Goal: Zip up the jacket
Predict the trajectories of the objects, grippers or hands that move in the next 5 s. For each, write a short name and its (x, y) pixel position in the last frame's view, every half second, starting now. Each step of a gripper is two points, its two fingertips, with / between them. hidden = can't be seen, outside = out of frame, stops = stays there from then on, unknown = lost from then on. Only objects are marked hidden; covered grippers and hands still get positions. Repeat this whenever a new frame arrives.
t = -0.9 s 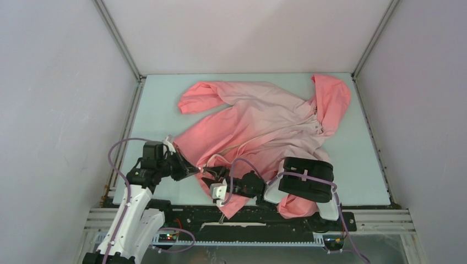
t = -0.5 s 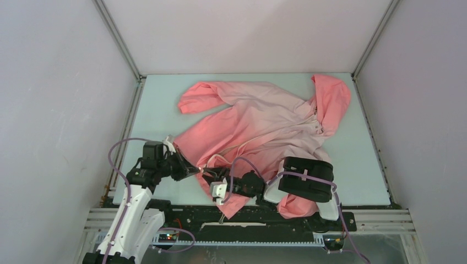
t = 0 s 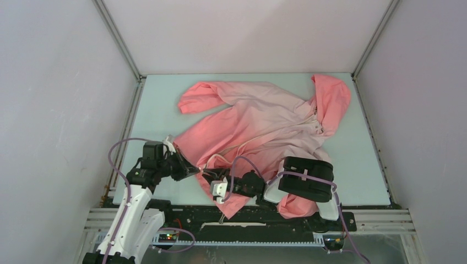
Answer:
robot's left gripper: (198, 170)/(198, 170) (199, 170)/(199, 170) (199, 170)/(199, 170) (199, 170)/(199, 170) (199, 170)/(199, 170) (199, 170)/(199, 170) (197, 170)/(197, 170) (190, 165)/(190, 165) (188, 165)/(188, 165) (194, 165)/(200, 157) (198, 162)/(201, 158)
robot's right gripper: (202, 173)/(203, 170) (204, 173)/(205, 170) (205, 171)/(206, 169) (205, 171)/(205, 169) (203, 169)/(204, 168) (203, 170)/(204, 168) (203, 166)/(203, 166) (200, 156)/(200, 156) (211, 150)/(211, 150) (206, 154)/(206, 154) (204, 155)/(204, 155)

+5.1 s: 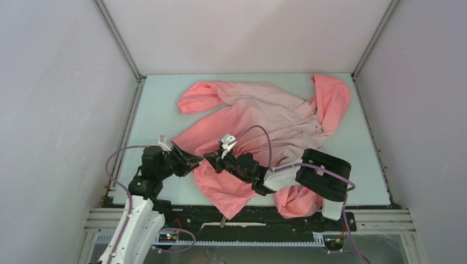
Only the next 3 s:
robot's left gripper: (199, 162)/(201, 158) (192, 163)/(192, 163) (181, 164)/(181, 164) (181, 165)/(181, 165) (168, 174)/(182, 159) (170, 130)/(186, 124) (129, 106)/(152, 116)
robot's right gripper: (204, 155)/(204, 155) (208, 156)/(208, 156) (256, 129)/(256, 129) (326, 106)/(326, 106) (308, 101)/(328, 99) (302, 120)/(327, 116) (394, 133)/(422, 131)

